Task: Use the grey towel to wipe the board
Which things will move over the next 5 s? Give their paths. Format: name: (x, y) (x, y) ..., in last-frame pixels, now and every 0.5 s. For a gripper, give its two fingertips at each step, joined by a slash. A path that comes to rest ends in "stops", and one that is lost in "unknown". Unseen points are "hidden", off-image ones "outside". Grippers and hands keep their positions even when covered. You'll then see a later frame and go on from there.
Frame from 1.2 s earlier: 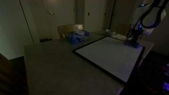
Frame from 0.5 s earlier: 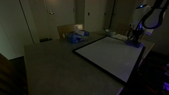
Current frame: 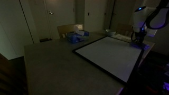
grey towel: (139, 46) (138, 48) (138, 48) (135, 49) (134, 51) (133, 53) (132, 54) (127, 55) (123, 58) (121, 60) (121, 61)
gripper: (140, 46)/(140, 46) (138, 48)/(138, 48) (138, 49)/(138, 49) (136, 49)/(135, 50) (134, 52)/(134, 52) (133, 54)/(133, 55) (132, 54)/(132, 55) (126, 56)/(126, 56) (123, 59)/(123, 60) (122, 61)/(122, 61) (122, 61)/(122, 62)

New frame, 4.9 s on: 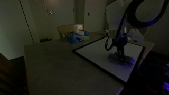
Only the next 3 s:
grey towel: (121, 60) (122, 62) (120, 65) (118, 67) (116, 69) (115, 69) (113, 70)
gripper: (122, 61)/(122, 61) (122, 63)/(122, 64) (125, 66)/(125, 67) (122, 69)/(121, 70) (113, 69)/(113, 70) (113, 68)/(113, 71) (114, 61)/(114, 69)

